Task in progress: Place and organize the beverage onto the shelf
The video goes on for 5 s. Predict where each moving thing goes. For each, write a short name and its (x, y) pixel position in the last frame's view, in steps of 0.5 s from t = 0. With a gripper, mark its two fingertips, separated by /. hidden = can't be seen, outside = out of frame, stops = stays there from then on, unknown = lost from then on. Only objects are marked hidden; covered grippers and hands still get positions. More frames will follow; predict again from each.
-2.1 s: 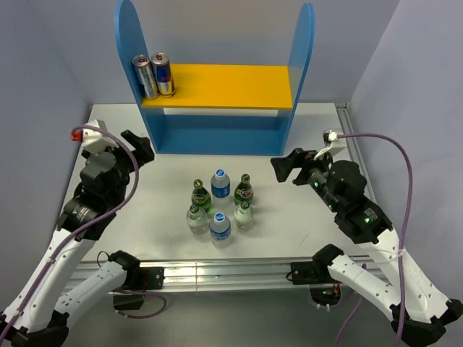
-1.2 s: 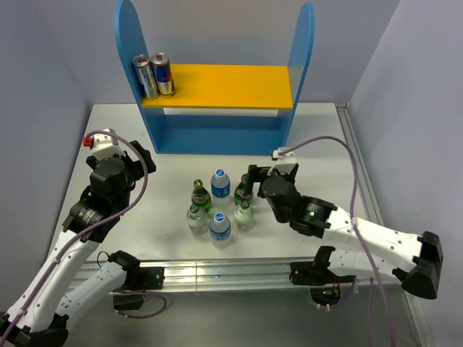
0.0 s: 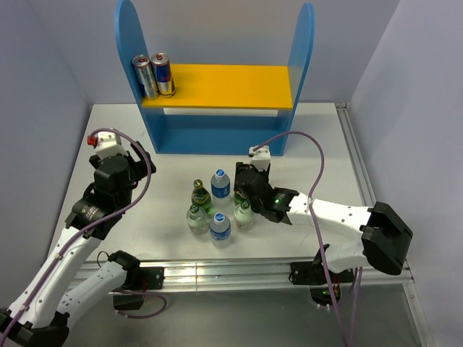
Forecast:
green Perrier bottle: (244, 192) (245, 182) (248, 160) (255, 106) (269, 82) (276, 77) (275, 73) hidden hidden (275, 73) (275, 73)
robot's left gripper: (122, 162)/(147, 154) (121, 162)/(146, 154) (123, 163)/(148, 155) (125, 165)/(149, 158) (126, 165)/(150, 158) (126, 165)/(150, 158) (125, 166)/(150, 159) (125, 166)/(149, 159) (123, 166)/(148, 159) (154, 161)/(176, 161) (179, 173)/(201, 174)
robot's right gripper: (238, 174)/(254, 174) (244, 173)/(252, 173) (246, 155)/(255, 155) (258, 76)/(268, 77) (275, 51)/(285, 52) (279, 46)/(288, 48) (278, 40)/(287, 42) (265, 53)/(293, 56) (269, 54)/(301, 61) (263, 150)/(292, 154) (273, 173)/(300, 177)

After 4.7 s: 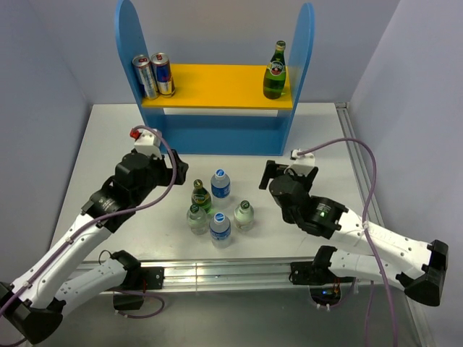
green Perrier bottle: (201, 197) (201, 197) (201, 197) (201, 197) (202, 196) (207, 166) (217, 116) (227, 91) (238, 85) (247, 80) (251, 78)
robot's left gripper: (164, 164)/(187, 165) (184, 179)/(207, 181) (184, 182)/(206, 181) (189, 180)/(203, 179) (192, 179)/(200, 179) (198, 154)/(206, 154) (204, 65)/(214, 65) (222, 60)/(232, 61) (227, 46)/(236, 46) (242, 44)/(251, 44) (251, 43)/(260, 43)
robot's right gripper: (267, 169)/(295, 173) (278, 176)/(305, 181) (280, 177)/(307, 182) stops

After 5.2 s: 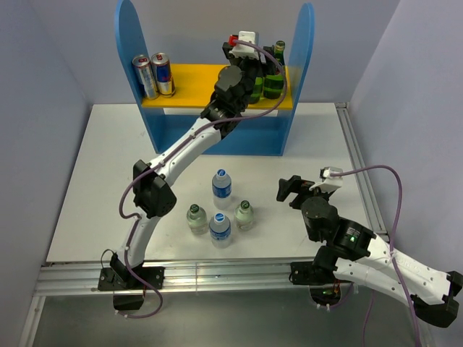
blue-label water bottle: (222, 188) (222, 188) (222, 188) (222, 188) (222, 188) (222, 188) (219, 188) (192, 171) (172, 150) (171, 137) hidden
robot's left gripper: (248, 44)/(273, 47) (249, 54)/(278, 58) (226, 73)/(261, 78) (196, 166)/(224, 174) (204, 181)/(230, 188) (210, 184)/(235, 191) (218, 181)/(226, 183) (191, 167)/(205, 169) (163, 144)/(177, 142) (164, 134)/(177, 131) (165, 125)/(178, 123)

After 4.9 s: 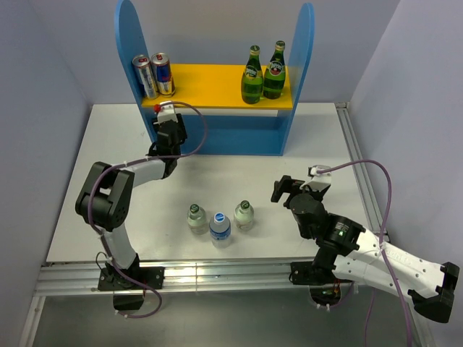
blue-label water bottle: (220, 230) (220, 230) (220, 230) (220, 230) (220, 230) (221, 230) (220, 230) hidden (205, 179) (191, 150) hidden
robot's left gripper: (165, 126)/(178, 123) (157, 122)/(180, 117) (154, 124)/(179, 116) (173, 171)/(199, 168) (197, 226)/(221, 234) (203, 233)/(228, 240) (211, 220)/(235, 224) (212, 215)/(228, 218) (206, 174)/(224, 176) (184, 137)/(200, 136) (187, 130)/(202, 129)

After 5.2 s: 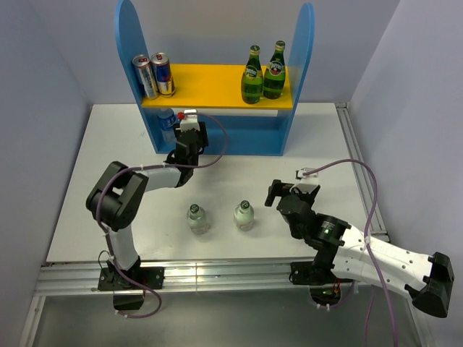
blue-label water bottle: (169, 127) (168, 122) (167, 118) stops
robot's left gripper: (187, 130)/(201, 129) (186, 121)/(199, 119) (174, 120)/(188, 116) (168, 117)/(189, 109) (165, 116)/(187, 107) (165, 123)/(189, 115) (178, 194)/(205, 190) (175, 225)/(202, 220) (178, 224)/(203, 220) (183, 212)/(201, 209) (193, 195)/(210, 195)

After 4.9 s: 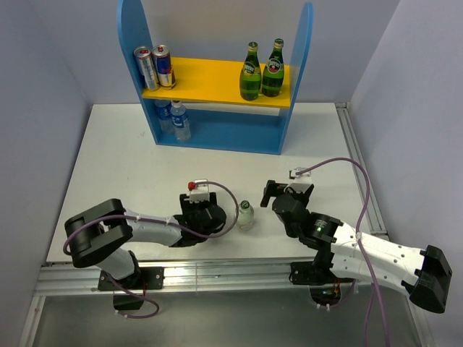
robot's left gripper: (192, 200)/(209, 199) (213, 143)/(230, 143) (233, 135)/(248, 137) (251, 131)/(266, 134) (261, 136)/(279, 140) (257, 134)/(278, 139) (252, 135)/(274, 141) (216, 148)/(241, 153) (196, 205)/(219, 208) (218, 236)/(241, 246) (237, 218)/(259, 226)
robot's right gripper: (265, 188)/(290, 190) (265, 188)/(290, 190) (264, 187)/(289, 189) (264, 187)/(289, 189) (264, 187)/(289, 189) (264, 187)/(289, 189) (264, 187)/(289, 189) (264, 187)/(289, 189) (264, 188)/(289, 190) (275, 183)/(299, 189) (275, 184)/(300, 190)

